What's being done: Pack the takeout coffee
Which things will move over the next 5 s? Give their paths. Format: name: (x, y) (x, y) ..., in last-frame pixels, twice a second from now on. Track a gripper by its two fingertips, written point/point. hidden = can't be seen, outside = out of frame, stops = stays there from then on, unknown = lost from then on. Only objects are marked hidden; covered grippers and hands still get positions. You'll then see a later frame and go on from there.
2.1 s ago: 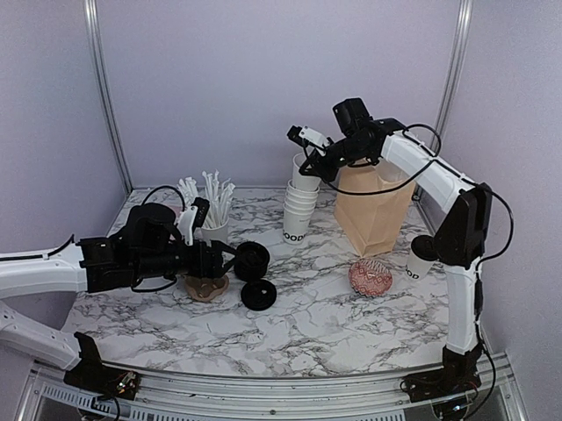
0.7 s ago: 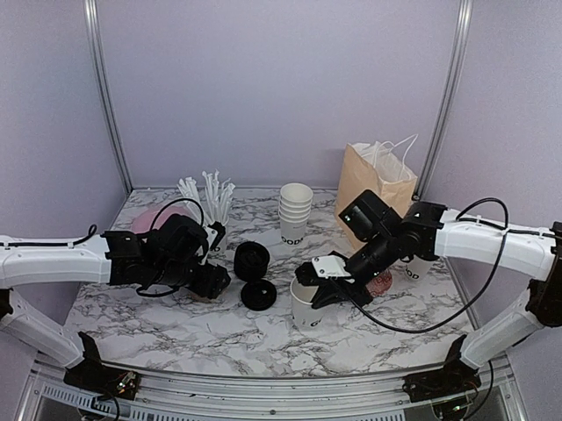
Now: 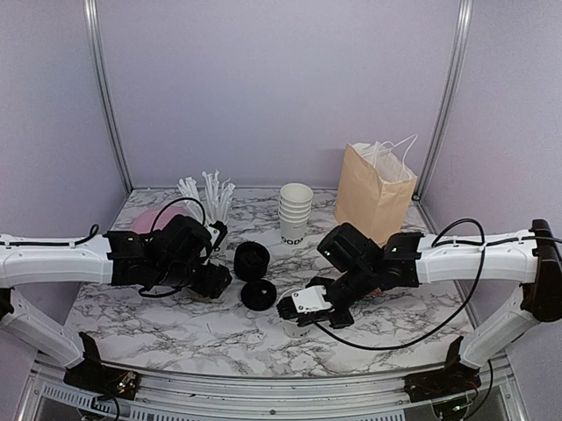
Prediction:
black plastic lid: (258, 295) (258, 295) (258, 295) (258, 295) (258, 295) (258, 295) (258, 295) (256, 295) (254, 295) (261, 261) (269, 226)
robot's left gripper: (207, 270)/(230, 281) (226, 279)/(244, 295) (250, 288)/(262, 305) (255, 295)/(266, 314) (261, 302)/(265, 309) (261, 294)/(264, 297) (256, 282)/(267, 297) (260, 301)/(267, 311) (259, 299)/(261, 302) (264, 221)/(266, 224) (276, 212)/(278, 215)
robot's right gripper: (299, 324)/(299, 324) (309, 329)/(303, 313) (345, 291)/(344, 275) (345, 285)/(344, 270) (344, 285)/(344, 270) (343, 276)/(343, 261) (339, 256)/(339, 238) (343, 259)/(343, 241) (340, 259)/(341, 243) (319, 200)/(325, 176) (301, 209)/(292, 211)

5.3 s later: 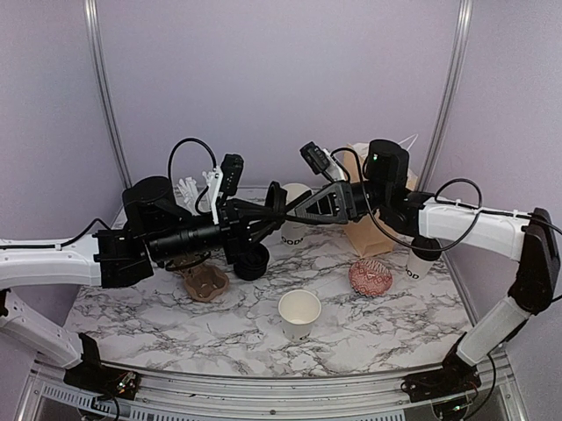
black plastic lid: (275, 202) (276, 203) (273, 201) (276, 203) (276, 205) (286, 220) (297, 253) (300, 287) (303, 289) (304, 293) (301, 300)
robot's left gripper: (281, 215)/(283, 218) (288, 221)/(290, 224) (286, 217)/(288, 220) (289, 221)/(291, 223) (289, 220)/(294, 227) (266, 224)/(281, 241) (216, 242)/(238, 254) (209, 241)/(232, 251) stops
robot's right gripper: (297, 212)/(281, 214) (292, 207)/(277, 211) (292, 207)/(278, 211) (289, 210)/(276, 214) (287, 209)/(276, 213) (289, 210)/(286, 206) (302, 269)/(301, 247) (305, 302)/(302, 277) (310, 304)/(307, 280) (309, 304)/(306, 279) (306, 311)/(303, 287)

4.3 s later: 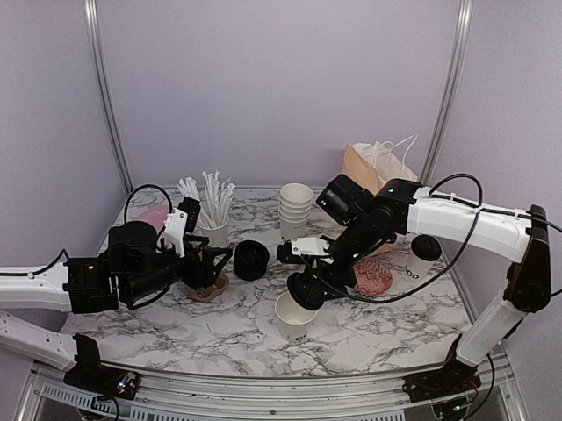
white paper cup: (296, 316) (293, 317) (292, 317) (292, 317) (291, 317) (288, 319) (289, 319) (289, 319) (289, 319) (287, 321) (295, 329)
black plastic lid: (305, 290) (302, 298) (300, 301) (298, 302) (296, 303) (290, 309) (289, 312) (289, 311) (289, 311) (287, 313) (284, 319)
robot's left gripper: (209, 242)/(231, 253) (209, 242)/(231, 253) (209, 242)/(231, 253) (209, 243)/(232, 254) (209, 243)/(232, 254) (209, 246)/(231, 257) (219, 264)/(241, 266) (249, 295)/(263, 291) (256, 305)/(270, 301) (259, 307)/(272, 303) (260, 309)/(270, 306)
robot's right gripper: (310, 302)/(307, 277) (307, 308)/(304, 284) (305, 310)/(301, 285) (304, 313)/(299, 288) (302, 313)/(297, 289) (297, 327)/(289, 292) (307, 308)/(301, 270) (329, 311)/(330, 300) (315, 304)/(315, 298) (310, 305)/(309, 301) (308, 314)/(310, 310)

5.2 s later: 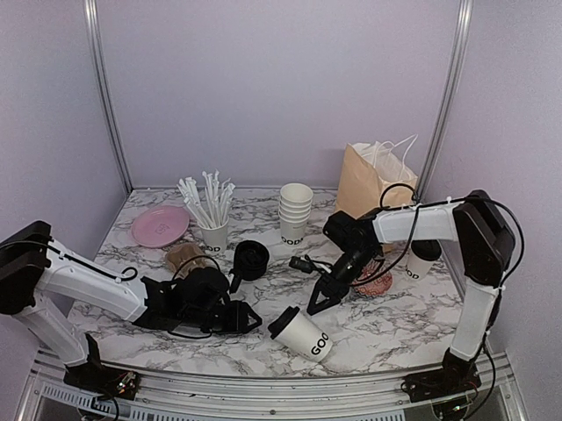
white paper cup: (302, 335) (301, 339) (298, 341) (292, 331) (287, 322) (284, 317) (283, 315) stops
black plastic lid: (283, 323) (280, 329) (276, 331) (272, 322) (268, 313) (267, 308) (266, 306) (265, 303) (264, 303) (267, 303) (273, 302)
robot's left gripper: (249, 324)/(261, 322) (249, 290)/(269, 291) (218, 285)/(241, 284) (217, 286)/(239, 289) (238, 288)/(257, 302) (247, 293)/(262, 310) (255, 290)/(268, 307) (247, 283)/(264, 305) (257, 287)/(273, 307) (258, 289)/(273, 307) (256, 284)/(275, 303)
robot's right gripper: (310, 313)/(312, 308) (320, 309)/(321, 285) (311, 363)/(310, 329) (308, 357)/(308, 334) (305, 337)/(294, 311) (297, 340)/(285, 315) (298, 341)/(284, 316) (295, 336)/(281, 312) (294, 336)/(281, 313) (294, 337)/(280, 311) (304, 325)/(290, 292)

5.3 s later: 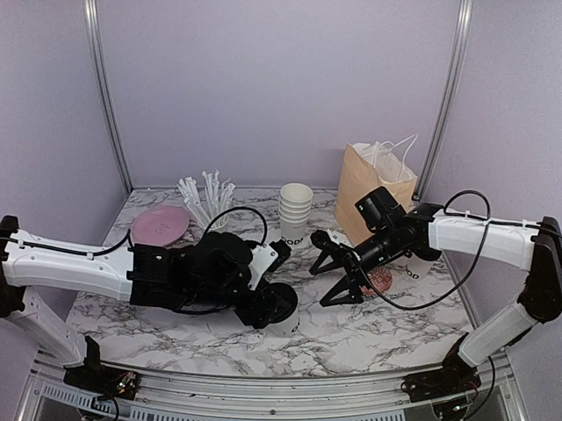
white paper cup: (281, 311) (281, 317) (280, 322) (280, 323) (281, 323) (281, 322) (284, 318) (289, 315) stops
black plastic lid: (278, 302) (279, 308) (280, 314) (280, 315) (281, 315) (281, 314) (284, 309) (290, 306) stops
robot's left gripper: (268, 288)/(288, 309) (273, 297)/(297, 327) (244, 275)/(271, 293) (247, 323)/(266, 320) (262, 330)/(279, 327) (261, 329)/(276, 324) (267, 327)/(279, 323) (256, 313)/(277, 314) (250, 296)/(272, 298) (194, 250)/(221, 247) (186, 224)/(214, 220)
robot's right gripper: (322, 303)/(312, 273) (326, 310)/(317, 285) (313, 292)/(310, 277) (297, 289)/(297, 284) (290, 292)/(289, 288) (287, 300)/(286, 297) (288, 298)/(288, 296) (294, 292)/(293, 287) (302, 289)/(301, 277) (303, 302)/(293, 264) (294, 315)/(285, 286)

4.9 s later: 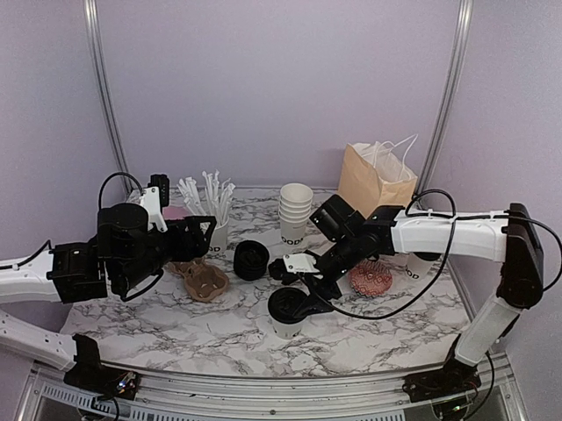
white paper cup: (288, 314) (289, 313) (353, 251) (416, 262) (412, 284) stops
black plastic lid: (289, 305) (290, 304) (359, 239) (421, 252) (415, 274) stops
brown paper bag: (374, 199) (374, 199) (374, 199) (374, 199) (374, 199) (374, 199) (374, 199) (374, 199) (375, 198) (386, 185) (397, 172)
robot's left gripper: (186, 224)/(214, 220) (185, 225)/(214, 221) (189, 223)/(218, 220) (191, 223)/(221, 222) (190, 223)/(220, 221) (192, 231)/(221, 231) (201, 256)/(228, 259) (207, 262)/(234, 265) (208, 260)/(234, 263) (205, 255)/(231, 257) (200, 236)/(226, 236)
robot's right gripper: (295, 316)/(285, 284) (296, 313)/(287, 289) (365, 248)/(366, 223) (419, 263)/(428, 245) (413, 280)/(423, 263) (415, 267)/(427, 244) (415, 173)/(427, 166) (399, 162)/(409, 161) (401, 156)/(401, 156) (399, 131)/(399, 131) (377, 123)/(377, 123)

